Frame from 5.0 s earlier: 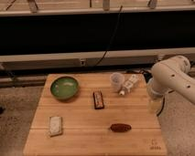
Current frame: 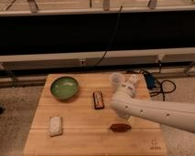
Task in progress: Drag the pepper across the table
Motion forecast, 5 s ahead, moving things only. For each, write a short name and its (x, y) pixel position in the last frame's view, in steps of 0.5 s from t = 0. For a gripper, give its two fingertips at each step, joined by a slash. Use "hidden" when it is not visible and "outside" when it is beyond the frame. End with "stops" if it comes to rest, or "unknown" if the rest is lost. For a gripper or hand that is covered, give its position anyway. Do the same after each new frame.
dried red pepper: (120, 128) (120, 128) (119, 128) (119, 128) (118, 128) (118, 128) (117, 128) (117, 128) (116, 128) stops
robot's right gripper: (131, 126)/(114, 111) (131, 125)/(112, 112) (130, 125)/(110, 114) (129, 125)/(109, 116) (130, 126)/(110, 118) (130, 127)/(110, 119) (130, 127)/(110, 119) (128, 127)/(111, 119) (123, 124)/(114, 120) (128, 126)/(110, 119) (127, 124)/(107, 117)

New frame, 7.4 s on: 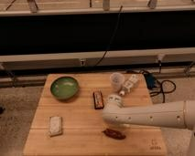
robot's right gripper: (127, 127)/(106, 122) (127, 128)/(106, 124) (126, 128)/(106, 124) (126, 128)/(106, 124) (126, 128)/(106, 124) (123, 129)/(102, 123) (120, 131)/(99, 128) (118, 131)/(96, 134) (117, 132)/(97, 138) (119, 131)/(99, 139) (120, 132)/(104, 139)

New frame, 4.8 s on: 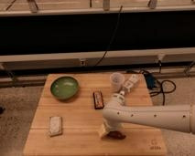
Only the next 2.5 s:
dried red pepper: (115, 134) (116, 137) (115, 140) (116, 140) (118, 139) (119, 134)
robot's right gripper: (120, 131)/(101, 139) (117, 134)/(107, 137) (112, 135)/(111, 135) (113, 135)/(111, 135) (114, 133)/(113, 133) (115, 129)/(114, 130)

